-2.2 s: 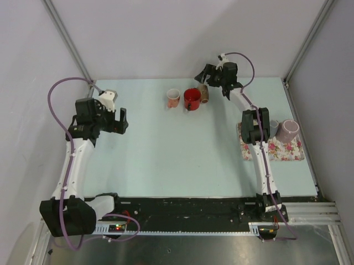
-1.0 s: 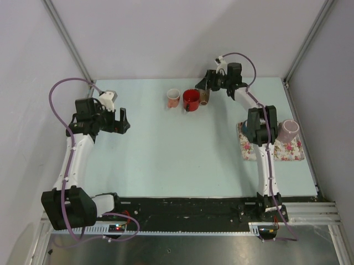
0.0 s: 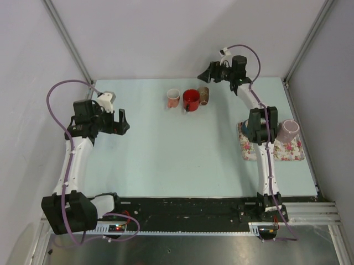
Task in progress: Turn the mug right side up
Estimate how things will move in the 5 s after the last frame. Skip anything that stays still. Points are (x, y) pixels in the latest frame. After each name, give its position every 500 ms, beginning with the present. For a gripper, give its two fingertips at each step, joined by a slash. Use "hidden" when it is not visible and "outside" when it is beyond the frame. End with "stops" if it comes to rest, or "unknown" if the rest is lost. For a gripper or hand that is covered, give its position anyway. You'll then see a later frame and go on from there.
small brown mug: (204, 96) (204, 96) (204, 96) (203, 97) (204, 101) (205, 105) (206, 106) (214, 102) (213, 117) (216, 122) (216, 122)
robot's left gripper: (111, 122)/(129, 126) (110, 123)/(127, 126) (109, 123)/(127, 126) (109, 123)/(126, 125) (109, 123)/(126, 126) (109, 123)/(126, 125) (110, 122)/(127, 125) (115, 118)/(131, 122) (124, 119)/(139, 124) (135, 121)/(148, 128) (159, 109)/(171, 118)
robot's right gripper: (198, 78)/(207, 76) (197, 82)/(206, 80) (197, 85)/(205, 84) (197, 87)/(204, 86) (200, 92)/(206, 91) (206, 103)/(209, 104) (207, 105)/(207, 105) (214, 102)/(214, 102) (217, 118)/(217, 118) (218, 125)/(218, 125) (218, 126)/(217, 115)

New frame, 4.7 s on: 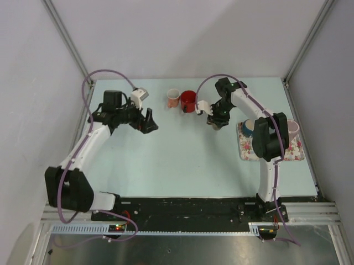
small brown mug: (216, 122) (217, 121) (217, 121) (217, 121) (217, 120) (217, 119) (216, 118) (213, 119) (221, 119) (223, 117) (222, 116)
robot's left gripper: (146, 119)/(158, 127) (174, 105)/(183, 115) (200, 110)/(207, 120) (205, 112)/(212, 121) (206, 115)/(214, 122) (210, 121)/(216, 126) (206, 124)/(213, 129) (181, 114)/(190, 119) (178, 119)/(188, 124) stops
robot's right gripper: (218, 128)/(218, 122) (218, 122)/(219, 109) (219, 134)/(225, 129) (214, 125)/(221, 124) (213, 123)/(220, 124) (218, 117)/(225, 118) (216, 116)/(225, 115) (210, 118)/(220, 116) (221, 117)/(225, 116) (224, 123)/(232, 118) (226, 120)/(232, 114)

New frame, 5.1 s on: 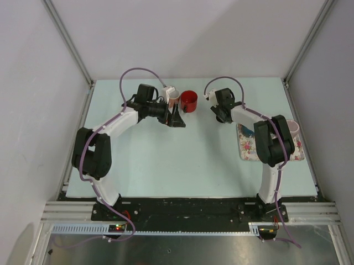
small brown mug: (222, 115) (219, 114) (217, 121) (217, 124) stops
robot's left gripper: (176, 121)/(185, 125) (174, 123)/(183, 127) (170, 124)/(179, 128) (169, 125)/(178, 129) (168, 125)/(177, 129) (170, 111)/(181, 113) (182, 104)/(192, 105) (183, 105)/(194, 105) (185, 104)/(196, 104) (192, 106)/(203, 106) (194, 105)/(205, 105)
robot's right gripper: (226, 117)/(231, 112) (224, 108)/(224, 108) (222, 117)/(222, 117) (224, 123)/(224, 123) (223, 125)/(225, 124) (221, 126)/(226, 123) (219, 123)/(225, 120) (219, 120)/(226, 116) (226, 137)/(232, 133) (223, 132)/(229, 128) (221, 131)/(226, 128)

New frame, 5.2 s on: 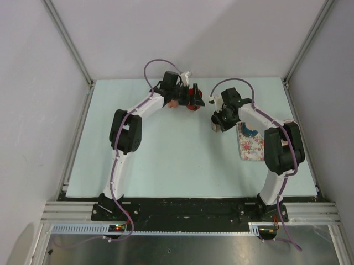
small brown mug: (218, 123) (217, 118) (216, 102) (215, 99) stops
robot's left gripper: (194, 105)/(205, 105) (190, 109)/(201, 108) (173, 107)/(185, 108) (153, 111)/(166, 114) (151, 114)/(163, 117) (144, 117)/(157, 122) (138, 129)/(151, 139) (138, 134)/(150, 145) (137, 135)/(149, 146) stops
robot's right gripper: (223, 130)/(224, 130) (224, 126)/(224, 125) (220, 110)/(221, 110) (219, 106)/(219, 106) (216, 108)/(224, 105) (224, 110)/(238, 104) (253, 126)/(263, 112) (254, 133)/(256, 118) (253, 135)/(253, 120) stops

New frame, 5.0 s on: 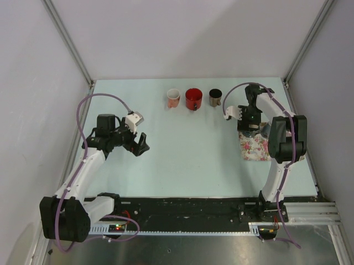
round blue mug: (250, 128) (249, 129) (248, 129) (247, 130) (240, 130) (228, 130) (212, 131) (208, 130) (204, 131) (207, 131) (205, 133)
robot's right gripper: (253, 135)/(253, 121) (252, 135)/(252, 121) (249, 135)/(252, 122) (247, 135)/(251, 123) (246, 134)/(249, 120) (225, 137)/(230, 124) (210, 136)/(217, 123) (204, 136)/(215, 124) (201, 137)/(211, 127) (205, 140)/(217, 130) (205, 147)/(215, 137)

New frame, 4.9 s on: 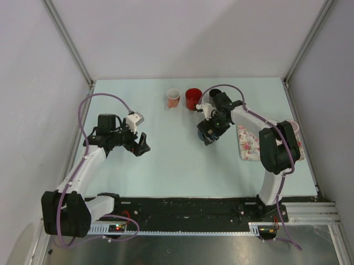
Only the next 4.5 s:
round blue mug: (206, 132) (201, 138) (196, 133) (196, 132) (197, 132) (197, 131) (200, 125) (206, 116) (208, 100) (212, 97)
robot's left gripper: (138, 138)/(150, 148) (139, 139)/(150, 149) (142, 129)/(153, 137) (170, 125)/(180, 136) (182, 126)/(189, 137) (186, 131)/(189, 136) (190, 133)/(190, 133) (199, 122)/(199, 122) (204, 104)/(204, 104) (210, 110)/(210, 110)
robot's right gripper: (206, 144)/(216, 135) (198, 155)/(207, 144) (180, 153)/(186, 141) (209, 142)/(214, 131) (226, 138)/(231, 126) (228, 137)/(234, 126) (227, 137)/(232, 128) (220, 133)/(224, 129) (214, 118)/(218, 117) (211, 109)/(211, 110)

